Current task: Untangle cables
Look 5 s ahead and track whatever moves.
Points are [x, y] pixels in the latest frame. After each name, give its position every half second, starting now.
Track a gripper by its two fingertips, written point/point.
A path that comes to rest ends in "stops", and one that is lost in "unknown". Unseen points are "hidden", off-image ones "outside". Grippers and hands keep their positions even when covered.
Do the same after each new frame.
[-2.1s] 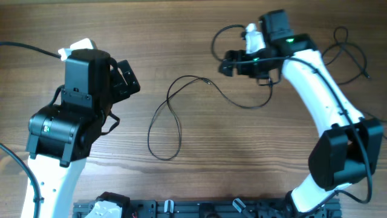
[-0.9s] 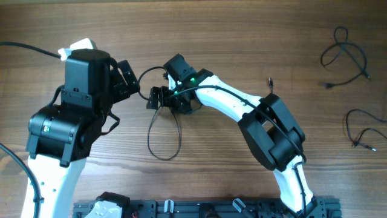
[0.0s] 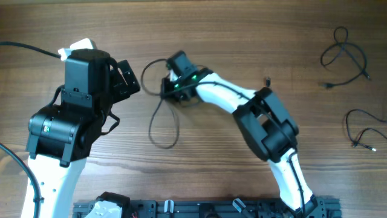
long black cable: [200, 105] [281, 50] [284, 18] [281, 20] [285, 30] [287, 34] stops
robot's right gripper: [162, 95]/[163, 95] [260, 4]/[260, 4] outside outside [274, 5]/[287, 10] [258, 18]/[284, 27] [273, 24]/[306, 34] [280, 51]/[315, 61] [280, 36]/[314, 46] stops

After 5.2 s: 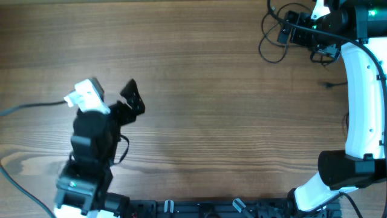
robot's left gripper: [103, 92]/[133, 81] [100, 102]/[125, 98] [87, 106]/[112, 100] [90, 122]/[114, 110] [90, 122]/[114, 110] [90, 122]/[114, 110] [94, 119]/[124, 113] [98, 116]/[130, 115] stops
robot's right gripper: [280, 34]/[314, 44] [280, 34]/[314, 44] [280, 34]/[314, 44] [280, 34]/[314, 44] [280, 34]/[314, 44] [280, 34]/[314, 44] [280, 34]/[314, 44] [280, 34]/[314, 44] [280, 34]/[314, 44] [280, 34]/[314, 44] [285, 20]/[321, 31]

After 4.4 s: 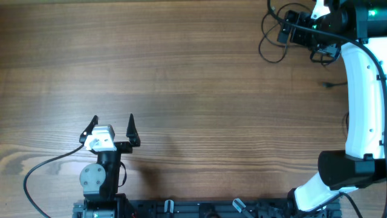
robot's right gripper: [280, 34]/[314, 44] [281, 28]/[316, 39] [302, 7]/[340, 22] [285, 50]/[311, 59] [282, 94]/[307, 91] [276, 109]/[299, 112] [273, 113]/[306, 109] stops

